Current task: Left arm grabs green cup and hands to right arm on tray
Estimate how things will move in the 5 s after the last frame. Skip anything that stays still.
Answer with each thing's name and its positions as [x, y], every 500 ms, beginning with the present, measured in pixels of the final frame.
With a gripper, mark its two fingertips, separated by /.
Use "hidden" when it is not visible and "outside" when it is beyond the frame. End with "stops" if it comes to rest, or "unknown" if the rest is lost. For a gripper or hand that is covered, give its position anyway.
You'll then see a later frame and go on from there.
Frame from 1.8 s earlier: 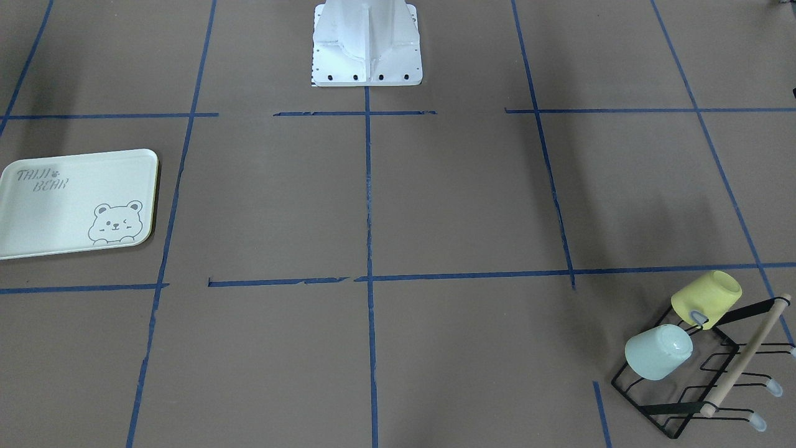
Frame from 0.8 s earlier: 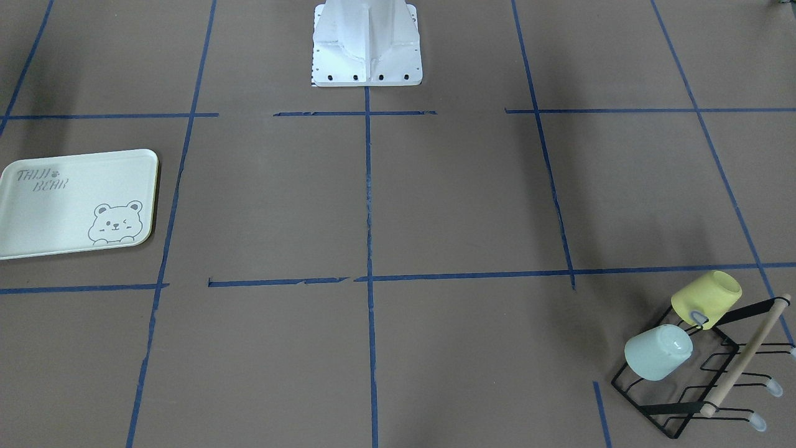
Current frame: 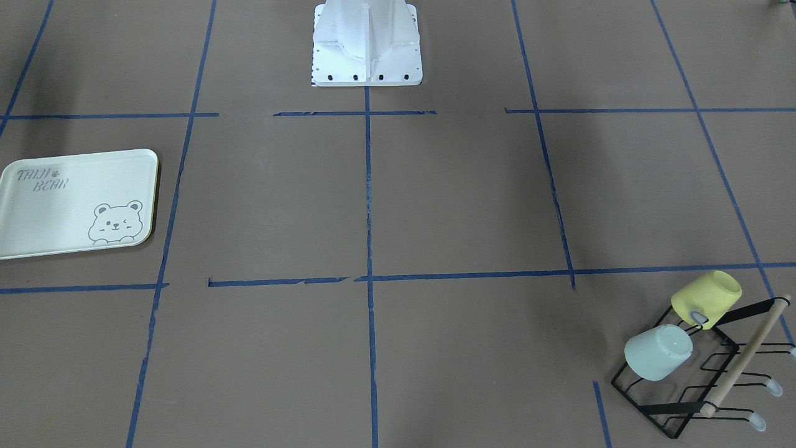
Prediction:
pale green cup: [658, 352] [658, 352] [658, 352] [658, 352] [658, 352] [666, 329] [677, 300] [688, 270] [665, 244] [640, 218] [550, 178]
robot's left gripper: outside outside/[756, 243] [727, 315]/[668, 299] [704, 343]/[645, 329] [696, 350]/[639, 336] [687, 348]/[640, 337] [704, 344]/[663, 335] [717, 265]/[673, 257] [716, 215]/[675, 210] [660, 206]/[628, 203] [561, 174]/[539, 167]
robot's right gripper: outside outside outside outside outside outside outside outside outside [36, 153]/outside [135, 139]/[101, 160]

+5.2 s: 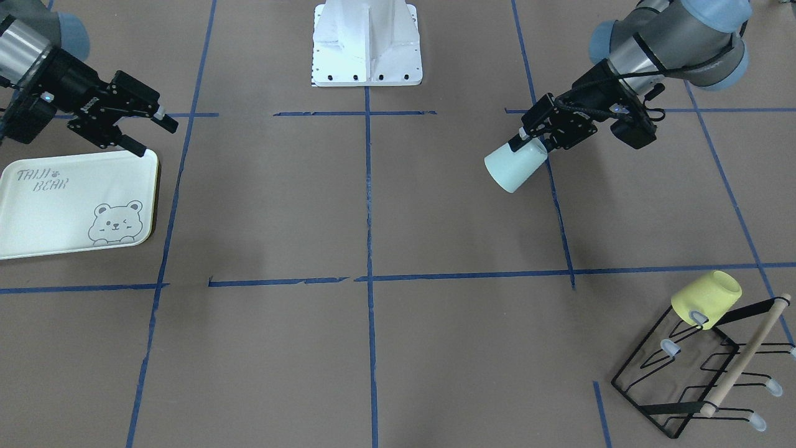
pale green cup: [516, 163] [462, 116] [409, 70] [400, 54] [390, 37] [384, 28] [380, 26] stops
robot's left gripper: [533, 159]/[513, 151] [460, 118]/[446, 103] [418, 75]/[410, 53] [398, 47]/[396, 22] [393, 39]/[393, 13] [391, 38]/[391, 12] [388, 38]/[388, 14] [382, 35]/[382, 11] stops
robot's right gripper: [173, 132]/[143, 155] [250, 93]/[227, 125] [311, 41]/[299, 84] [348, 7]/[340, 56] outside/[349, 38] outside/[354, 32] outside/[359, 28] outside/[366, 30] outside/[375, 38] outside/[376, 32] [379, 1]/[374, 33]

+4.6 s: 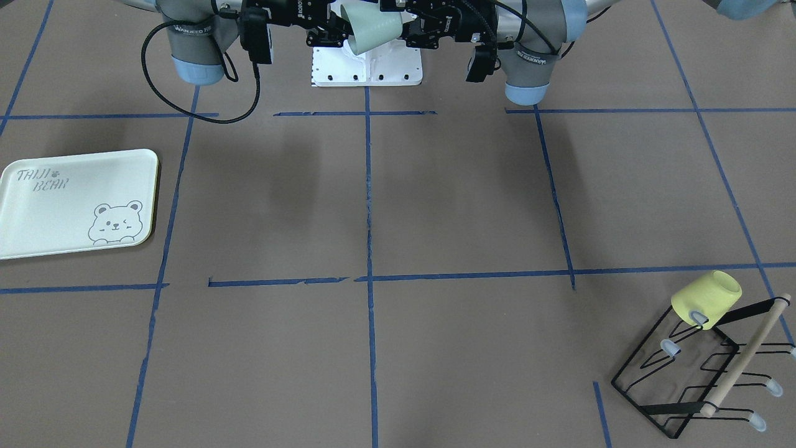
pale green cup: [373, 27] [375, 28] [376, 30] [377, 35] [377, 40] [368, 55] [329, 97] [290, 139] [195, 146] [103, 148] [13, 147]
robot's left gripper: [378, 31]/[378, 7] [379, 31]/[379, 7] [379, 31]/[379, 7] [385, 40]/[387, 6] [405, 90]/[406, 57] [425, 134]/[423, 108] [454, 184]/[440, 171] [533, 226]/[505, 224] [625, 213]/[583, 211] [750, 167]/[697, 162] outside
robot's right gripper: outside/[376, 32] [378, 4]/[374, 34] [377, 17]/[375, 28] [377, 24]/[376, 28] [376, 24]/[376, 27] [375, 26]/[374, 29] [353, 73]/[352, 74] [306, 126]/[305, 126] [222, 142]/[220, 143] [110, 139]/[107, 139] [15, 128]/[12, 129]

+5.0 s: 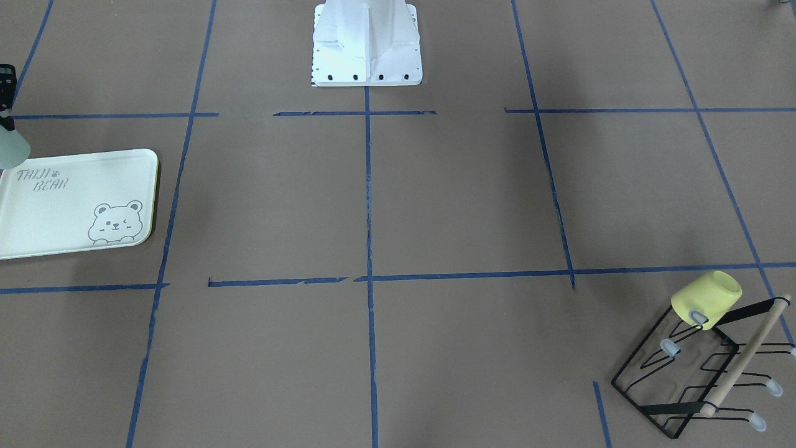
pale green cup: [4, 147] [11, 164] [21, 176] [36, 177] [52, 178] [63, 179] stops
robot's right gripper: [11, 127]/[9, 128] [3, 146]/[0, 146] [49, 167]/[47, 168] [74, 172]/[72, 172] [84, 175]/[71, 176] [94, 163]/[52, 170] [1, 142]/outside outside outside outside outside

